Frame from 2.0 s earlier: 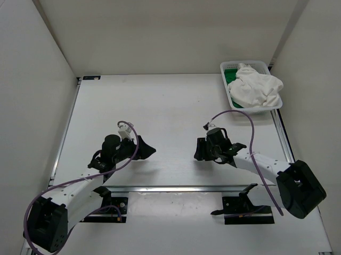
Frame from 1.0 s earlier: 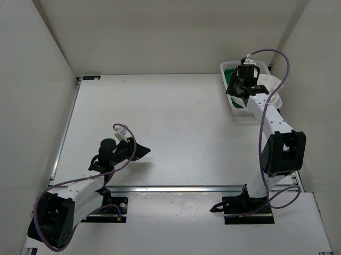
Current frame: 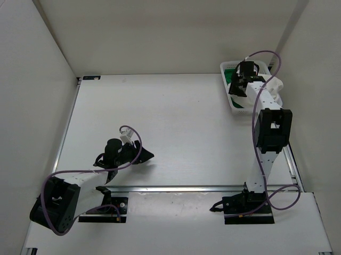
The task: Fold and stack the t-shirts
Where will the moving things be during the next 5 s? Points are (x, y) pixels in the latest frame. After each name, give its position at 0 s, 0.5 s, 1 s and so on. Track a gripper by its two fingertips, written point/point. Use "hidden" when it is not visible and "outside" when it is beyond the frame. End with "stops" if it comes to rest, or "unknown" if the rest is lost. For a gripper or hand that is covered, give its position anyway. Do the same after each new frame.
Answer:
white t-shirt: (255, 88) (255, 88) (255, 88) (253, 88) (250, 87) (222, 89) (194, 126) (185, 142) (183, 139) (179, 134) (184, 109)
robot's left gripper: (149, 155)/(154, 155) (149, 155)/(154, 154) (150, 155)/(154, 155) (150, 155)/(153, 155) (152, 152)/(155, 151) (146, 145)/(149, 144) (150, 148)/(154, 147) (141, 146)/(149, 144) (145, 136)/(145, 136) (121, 113)/(121, 113) (110, 109)/(110, 109)
robot's right gripper: (231, 93)/(236, 94) (233, 91)/(233, 91) (229, 91)/(232, 92) (235, 93)/(235, 93) (235, 77)/(235, 77) (234, 34)/(234, 34) (213, 83)/(213, 83) (211, 90)/(211, 90) (213, 93)/(213, 93) (215, 81)/(215, 81) (235, 32)/(235, 32)

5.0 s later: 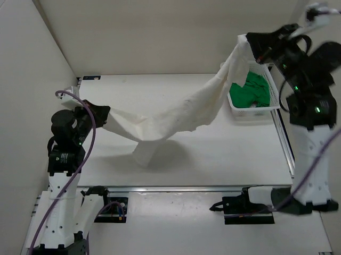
white t-shirt: (184, 108) (167, 125) (172, 118) (176, 132) (164, 125) (160, 127) (159, 127) (165, 127) (178, 130) (182, 131) (182, 131)
robot's left gripper: (108, 106)/(108, 106) (118, 115)/(118, 115) (109, 103)/(109, 103) (98, 101)/(98, 101) (107, 120)/(107, 120) (122, 121)/(122, 121) (118, 125)/(118, 125) (127, 138)/(127, 138) (140, 155)/(144, 154) (128, 158)/(134, 152) (137, 158)/(142, 152)
robot's right gripper: (243, 34)/(243, 34) (206, 74)/(206, 74) (214, 45)/(214, 45) (222, 40)/(222, 40) (212, 56)/(212, 56) (204, 66)/(206, 66) (194, 140)/(199, 141) (186, 132)/(187, 132) (212, 113)/(214, 115) (197, 127)/(201, 127) (192, 148)/(196, 148)

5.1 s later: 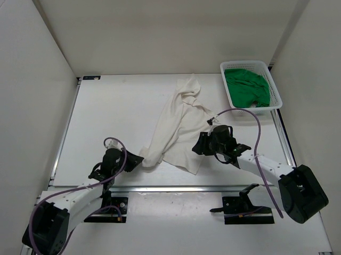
white t-shirt: (182, 131) (180, 130) (178, 133) (178, 133) (178, 133) (179, 133) (186, 133) (187, 133) (187, 133) (171, 131) (166, 130)
robot's left gripper: (143, 158)/(143, 158) (143, 123)/(143, 123) (123, 157)/(131, 152) (130, 157)/(137, 152) (140, 155)/(141, 154) (121, 137)/(121, 137) (123, 150)/(125, 148) (144, 149)/(154, 147) (149, 146)/(149, 146) (106, 142)/(119, 134) (104, 152)/(109, 147)
robot's right gripper: (193, 149)/(196, 149) (198, 152)/(202, 152) (199, 154)/(203, 154) (195, 166)/(199, 165) (191, 170)/(193, 170) (209, 159)/(209, 159) (232, 144)/(232, 144) (231, 147)/(231, 147) (226, 148)/(226, 148) (220, 151)/(220, 151) (218, 152)/(218, 152)

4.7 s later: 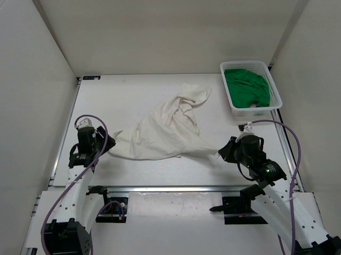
white t-shirt: (166, 130) (166, 130) (166, 130) (166, 130) (166, 130) (167, 129) (170, 135) (171, 138) (171, 138) (172, 137) (191, 127)
robot's left gripper: (104, 147)/(114, 139) (105, 158)/(113, 148) (115, 150)/(117, 148) (114, 137)/(118, 134) (108, 153)/(111, 149) (110, 141)/(110, 141) (108, 151)/(120, 141) (107, 145)/(112, 141) (110, 150)/(124, 145) (119, 147)/(119, 147) (108, 90)/(108, 90)
robot's right gripper: (219, 151)/(219, 151) (217, 152)/(217, 152) (214, 152)/(214, 152) (212, 143)/(212, 143) (210, 148)/(210, 148) (211, 147)/(211, 147) (219, 138)/(219, 138) (217, 142)/(217, 142) (216, 143)/(216, 143) (216, 138)/(216, 138) (247, 76)/(247, 76)

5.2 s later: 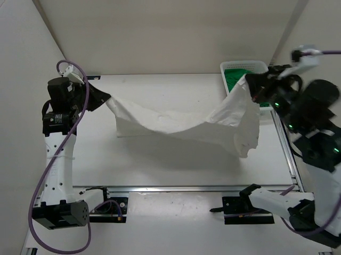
white t-shirt: (200, 122) (184, 117) (167, 103) (166, 114) (165, 115) (165, 115) (165, 115) (165, 115) (183, 113) (183, 119) (168, 109)
robot's left gripper: (109, 95)/(109, 95) (121, 96)/(121, 96) (96, 69)/(96, 69) (110, 137)/(111, 137) (94, 139)/(105, 126) (106, 152)/(110, 146) (108, 143)/(110, 141) (107, 142)/(107, 142) (101, 100)/(101, 100) (85, 70)/(85, 70) (108, 88)/(108, 88)
robot's right gripper: (242, 73)/(242, 73) (215, 56)/(215, 56) (231, 57)/(231, 57) (215, 158)/(215, 158) (216, 155)/(216, 155) (213, 157)/(213, 157) (212, 157)/(212, 157) (214, 155)/(214, 155) (239, 108)/(239, 108) (227, 55)/(227, 55) (213, 60)/(213, 60)

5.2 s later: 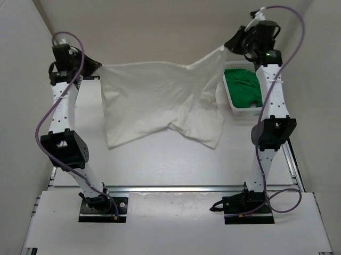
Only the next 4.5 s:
white t-shirt: (163, 98) (165, 76) (162, 109) (159, 126) (159, 124) (158, 118) (157, 115) stops
robot's left gripper: (99, 64)/(99, 64) (72, 55)/(72, 55) (96, 127)/(96, 127) (104, 151)/(104, 151) (101, 147)/(101, 147) (97, 144)/(97, 144) (96, 140)/(96, 137) (108, 145)/(110, 141) (114, 153)/(117, 148) (114, 147)/(115, 145)
robot's right gripper: (224, 44)/(224, 44) (249, 22)/(249, 22) (217, 143)/(217, 143) (216, 164)/(216, 164) (217, 138)/(217, 138) (215, 117)/(215, 117) (210, 103)/(210, 103) (215, 124)/(215, 124) (218, 134)/(220, 136) (219, 129)/(219, 129)

